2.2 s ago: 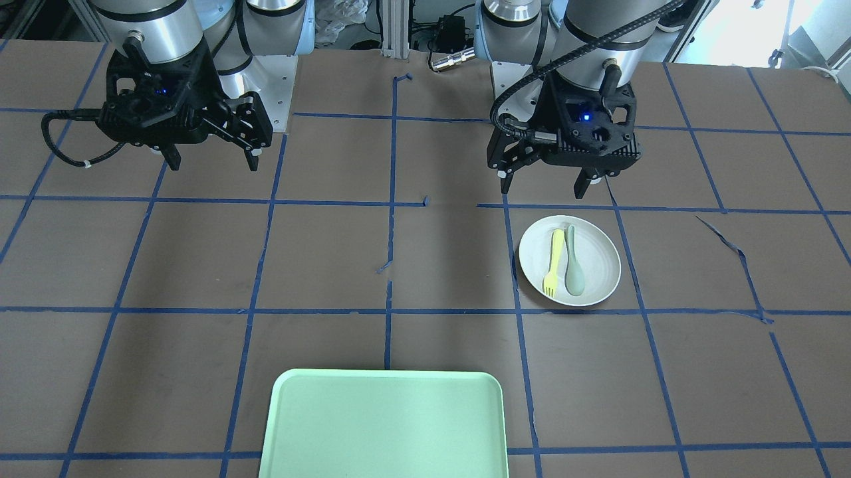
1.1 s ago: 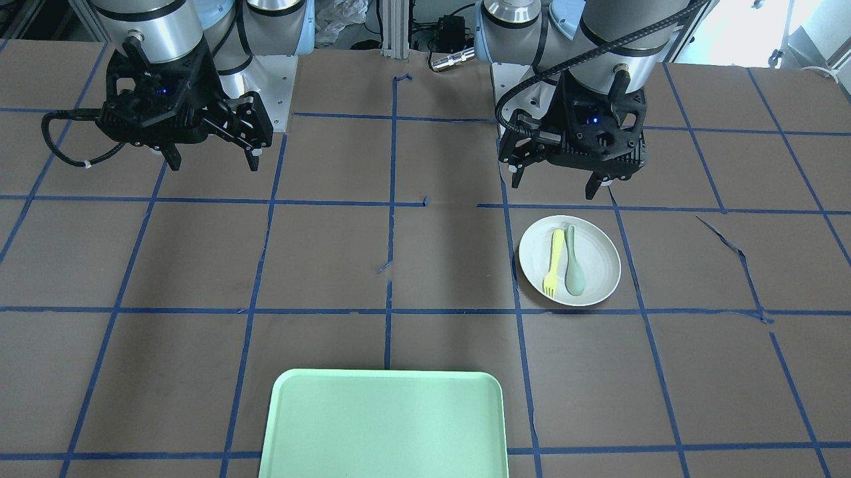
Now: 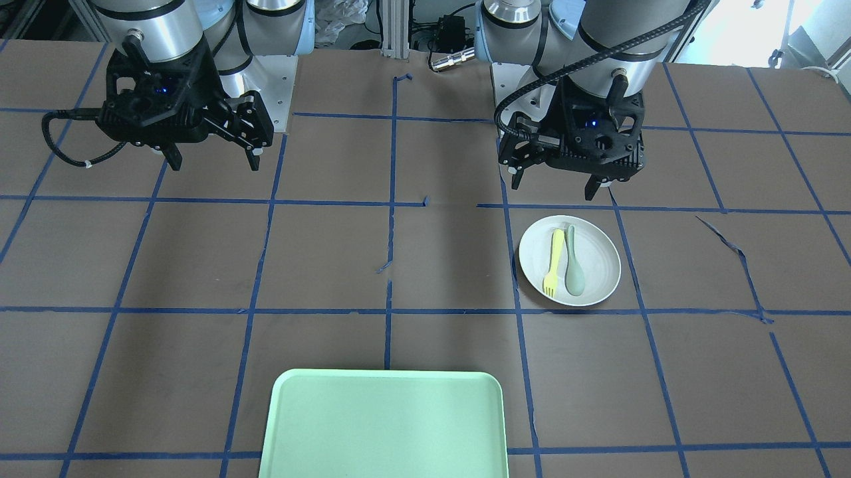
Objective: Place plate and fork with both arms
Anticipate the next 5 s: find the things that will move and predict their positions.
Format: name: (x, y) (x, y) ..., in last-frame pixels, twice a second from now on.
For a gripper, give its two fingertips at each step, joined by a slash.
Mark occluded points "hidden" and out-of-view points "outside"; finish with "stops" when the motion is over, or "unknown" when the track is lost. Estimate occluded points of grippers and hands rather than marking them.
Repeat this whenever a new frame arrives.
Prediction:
white round plate: (569, 260) (569, 260) (569, 260) (569, 260) (569, 260) (571, 260) (576, 260) (579, 260) (553, 277) (523, 297) (487, 337)
yellow plastic fork: (553, 263) (553, 263) (553, 263) (553, 263) (553, 263) (555, 263) (560, 262) (564, 262) (537, 278) (506, 298) (469, 337)
pale green spoon: (573, 262) (573, 262) (573, 262) (573, 262) (573, 262) (575, 262) (580, 262) (584, 262) (557, 278) (526, 297) (489, 335)
robot's left gripper: (584, 195)/(517, 185) (584, 195)/(518, 185) (584, 195)/(517, 185) (603, 218)/(544, 211) (641, 246)/(593, 241) (643, 253)/(603, 250) (628, 260)/(599, 259) (621, 262)/(614, 262) (605, 274)/(599, 273) (575, 291)/(573, 291) (540, 333)/(538, 332)

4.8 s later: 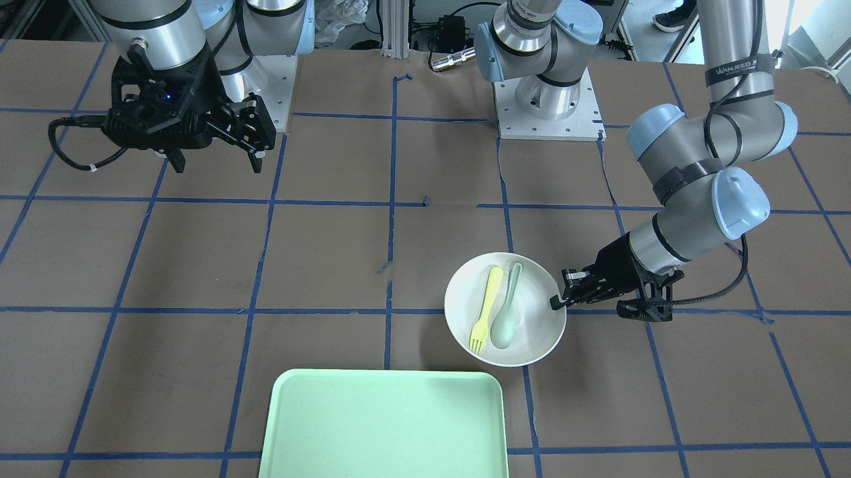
white round plate: (505, 309) (460, 380) (416, 446) (393, 457) (386, 461) stops
yellow plastic fork: (487, 309) (441, 381) (397, 447) (377, 460) (371, 464) stops
pale green spoon: (507, 308) (462, 378) (420, 443) (398, 454) (392, 457) stops
robot's left gripper: (554, 307)/(553, 307) (512, 383)/(510, 383) (471, 437)/(468, 438) (448, 453)/(445, 453) (440, 451)/(438, 452) (454, 446)/(432, 452) (533, 399)/(483, 399) (599, 302)/(543, 302) (591, 220)/(529, 215) (586, 204)/(522, 198) (586, 201)/(523, 194)
robot's right gripper: (259, 171)/(189, 171) (259, 171)/(189, 171) (259, 171)/(189, 171) (258, 172)/(188, 171) (258, 172)/(188, 171) (258, 172)/(188, 171) (258, 172)/(188, 172) (258, 172)/(188, 171) (258, 172)/(188, 171) (257, 172)/(187, 172) (261, 195)/(192, 193)

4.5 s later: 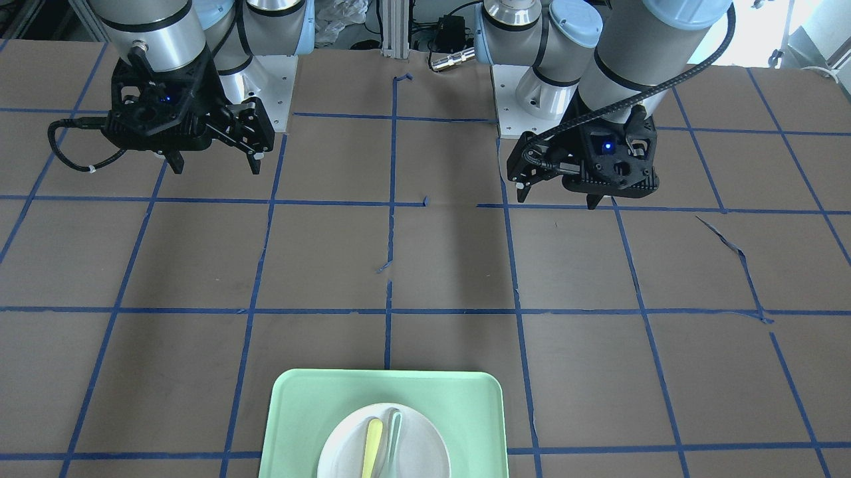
robot's right gripper: (257, 172)/(187, 172) (263, 200)/(194, 197) (322, 317)/(256, 314) (364, 432)/(310, 417) (383, 473)/(340, 457) (385, 473)/(358, 462) (381, 469)/(359, 461) (378, 464)/(359, 458) (377, 462)/(360, 456) (371, 459)/(366, 458) (365, 454)/(360, 453)

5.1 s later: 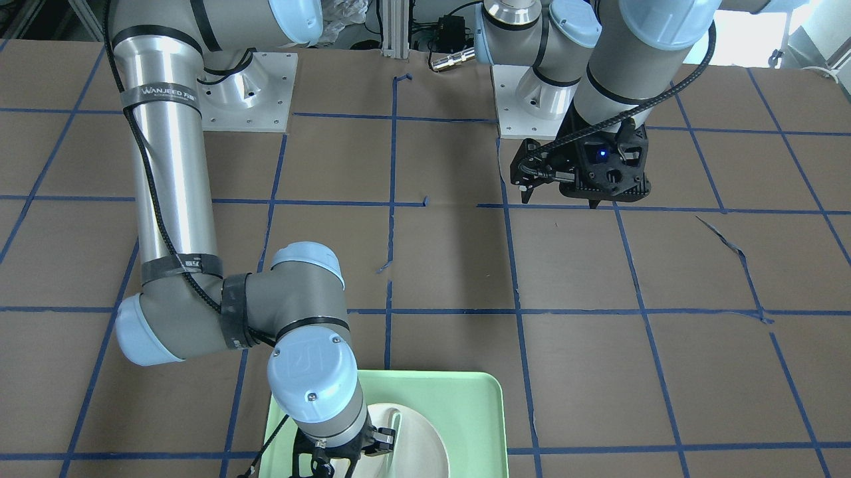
robot's right gripper: (360, 451)/(354, 450) (310, 430)/(305, 430) (303, 426)/(298, 427) (309, 434)/(304, 434) (318, 428)/(284, 431) (283, 393)/(223, 398) (225, 285)/(156, 285) (229, 176)/(160, 175) stops

